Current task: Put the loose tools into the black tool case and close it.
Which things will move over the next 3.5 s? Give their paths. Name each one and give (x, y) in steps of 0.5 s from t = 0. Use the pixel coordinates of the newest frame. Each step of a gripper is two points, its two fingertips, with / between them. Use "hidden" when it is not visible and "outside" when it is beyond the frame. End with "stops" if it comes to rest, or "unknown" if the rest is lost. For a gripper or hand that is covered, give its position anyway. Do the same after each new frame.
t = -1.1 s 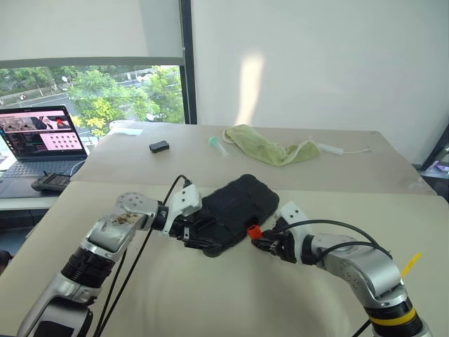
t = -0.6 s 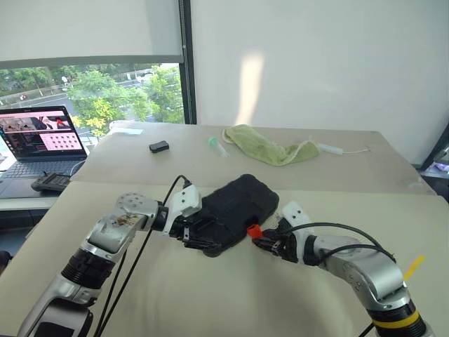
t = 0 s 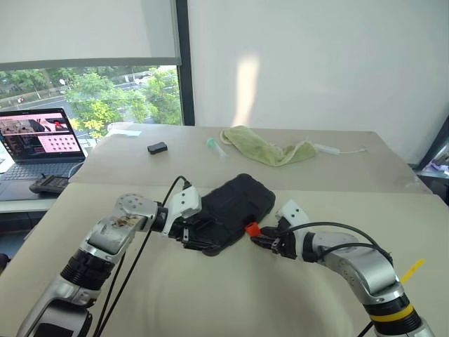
left gripper: (214, 220)/(219, 246) (211, 222)/(216, 249) (212, 223)/(217, 249) (211, 223)/(215, 251) (211, 223)/(215, 250) (211, 222)/(215, 249) (197, 225)/(203, 251) (160, 234)/(173, 256)
right gripper: (250, 239)/(259, 230) (248, 235)/(257, 227) (248, 230)/(257, 220) (247, 229)/(258, 216) (246, 230)/(256, 220) (245, 231)/(253, 224) (261, 239)/(273, 228) (302, 258)/(323, 233)

